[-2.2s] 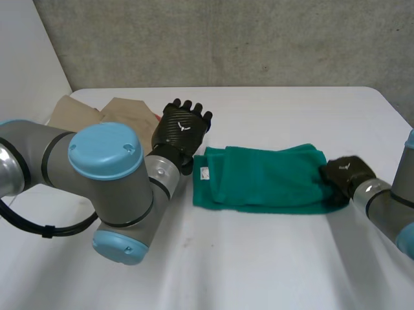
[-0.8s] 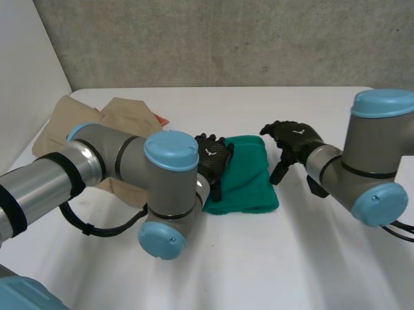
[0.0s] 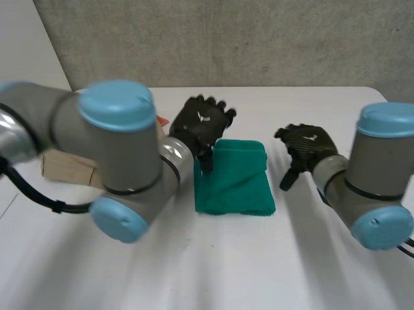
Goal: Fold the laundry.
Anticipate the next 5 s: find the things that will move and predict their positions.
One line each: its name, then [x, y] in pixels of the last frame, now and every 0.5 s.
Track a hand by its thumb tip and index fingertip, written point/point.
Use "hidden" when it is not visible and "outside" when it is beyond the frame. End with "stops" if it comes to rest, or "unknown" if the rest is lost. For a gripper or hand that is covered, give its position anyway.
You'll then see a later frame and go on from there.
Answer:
green towel: [233, 178] [233, 178] [259, 162] [334, 136] [386, 132] stops
khaki shorts: [111, 152] [111, 152] [111, 152] [111, 152] [111, 152] [111, 152] [144, 150] [204, 155] [228, 173] [253, 191] [257, 195]
left robot hand: [208, 170]/[233, 112] [213, 168]/[251, 101] [212, 172]/[250, 105] [212, 173]/[251, 105] [210, 170]/[247, 102] [168, 170]/[197, 114] [152, 160]/[166, 131] [199, 141]/[208, 123] [179, 164]/[190, 140] [159, 186]/[171, 157] [152, 186]/[163, 161]
right robot hand: [283, 188]/[276, 136] [263, 218]/[259, 169] [282, 183]/[278, 151] [360, 143]/[360, 125] [412, 146]/[413, 132] outside [308, 196]/[288, 142] [321, 192]/[301, 141] [328, 190]/[310, 152] [334, 189]/[318, 163] [297, 193]/[280, 168]

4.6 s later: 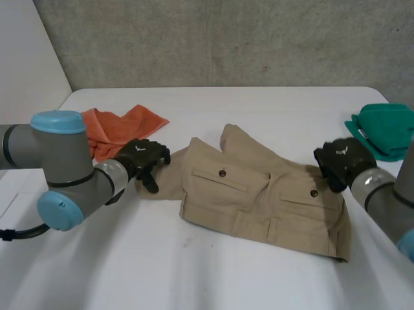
khaki shorts: [257, 195] [257, 195] [257, 195] [252, 188] [228, 150] [203, 113] [204, 126] [229, 183] [229, 189] [227, 189] [224, 189]
left robot hand: [155, 191]/[168, 161] [151, 185]/[162, 161] [148, 179]/[157, 160] [145, 174]/[153, 160] outside outside outside [166, 108]/[175, 44] [154, 160]/[165, 110] [148, 188]/[158, 162] [138, 171]/[148, 140]
right robot hand: [335, 189]/[320, 165] [287, 194]/[270, 169] [240, 199]/[221, 173] [202, 203]/[181, 176] outside outside outside [310, 127]/[293, 74] [319, 192]/[294, 137] [307, 247]/[279, 192] [306, 253]/[278, 198]

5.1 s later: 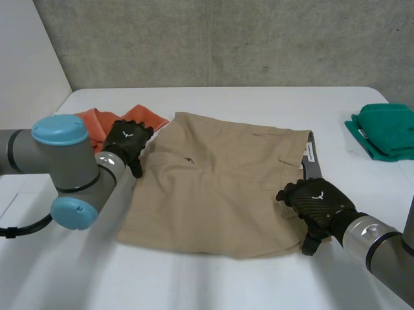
khaki shorts: [224, 189] [224, 189] [224, 189] [232, 207] [239, 212] [245, 177] [239, 181] [239, 181] [239, 181] [248, 183] [270, 188]
left robot hand: [138, 176]/[151, 130] [127, 218]/[142, 177] [133, 256]/[149, 223] [124, 263]/[152, 227] [134, 228]/[164, 195] [177, 143]/[190, 123] [179, 136]/[195, 81] [173, 177]/[189, 119] [173, 177]/[188, 117] [170, 176]/[186, 115] [166, 174]/[181, 111]
right robot hand: [307, 253]/[278, 198] [322, 260]/[291, 216] [332, 252]/[307, 221] [347, 259]/[317, 229] [350, 242]/[322, 215] [329, 160]/[317, 139] [332, 175]/[320, 123] [341, 216]/[328, 195] [335, 220]/[321, 190] [345, 212]/[329, 180] [377, 186]/[358, 162]

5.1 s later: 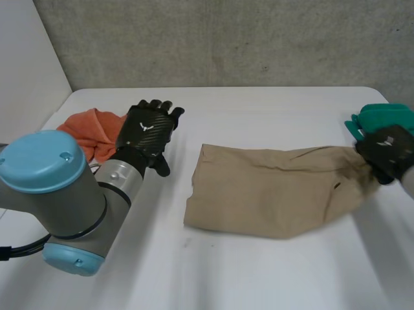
khaki shorts: [275, 189] [233, 194] [233, 194] [232, 196] [232, 196] [230, 188] [280, 158] [357, 103] [388, 96] [392, 128] [392, 128]
left robot hand: [165, 174]/[180, 110] [152, 156]/[162, 90] [214, 200]/[230, 143] [197, 176]/[219, 119] [206, 162]/[244, 98] [208, 164]/[244, 99] [209, 166]/[244, 100] [211, 165]/[246, 98] [212, 164]/[247, 95] [212, 165]/[247, 92] [113, 130]/[127, 75]
right robot hand: [383, 181]/[364, 158] [222, 215]/[180, 168] [270, 191]/[259, 138] [283, 186]/[264, 130] [249, 249]/[226, 190] [245, 216]/[226, 176] [298, 166]/[282, 139] [381, 108]/[369, 81] outside outside [281, 200]/[258, 143]

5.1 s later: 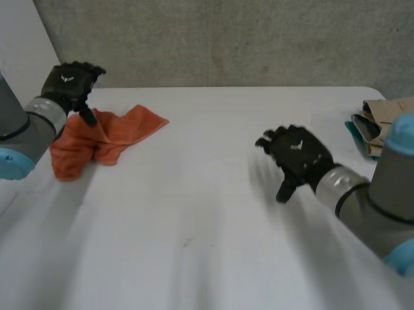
orange towel: [101, 138] [102, 136] [180, 168] [191, 184] [186, 171] [181, 158] [180, 150] [193, 141] [201, 129] [208, 118] [214, 143]
left robot hand: [93, 123]/[103, 71] [92, 138]/[98, 119] [201, 180]/[213, 125] [162, 168]/[182, 121] [171, 147]/[188, 110] [179, 126]/[193, 99] [163, 113]/[176, 86] [151, 102]/[162, 74] [157, 119]/[168, 91] [167, 143]/[178, 116] [144, 164]/[155, 137]
right robot hand: [281, 200]/[258, 143] [290, 227]/[265, 169] [305, 209]/[283, 149] [300, 228]/[279, 168] [279, 218]/[267, 159] [258, 207]/[254, 151] [246, 180]/[238, 134] [266, 133]/[249, 103] [273, 130]/[254, 104] [276, 138]/[257, 113] [292, 172]/[273, 146]

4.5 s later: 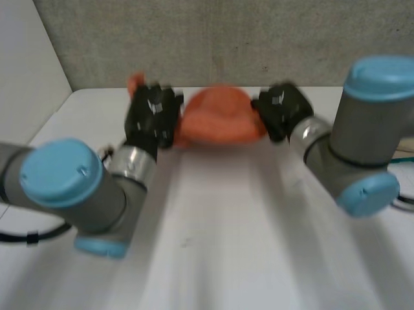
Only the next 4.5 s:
orange towel: [208, 118] [214, 143] [220, 168] [222, 170] [226, 176] [223, 171] [220, 165] [217, 160] [217, 178] [217, 196]
left robot hand: [167, 143]/[178, 116] [144, 164]/[155, 137] [121, 185]/[133, 158] [118, 178]/[127, 161] [109, 163]/[117, 146] [98, 143]/[105, 127] [87, 124]/[93, 107] [76, 105]/[82, 88] [73, 168]/[89, 146] [70, 232]/[96, 204]
right robot hand: [276, 138]/[257, 113] [292, 172]/[273, 146] [309, 207]/[289, 180] [312, 210]/[294, 177] [322, 215]/[308, 167] [336, 182]/[321, 143] [350, 148]/[333, 118] [365, 115]/[346, 94] [367, 169]/[342, 147] [369, 223]/[338, 200]

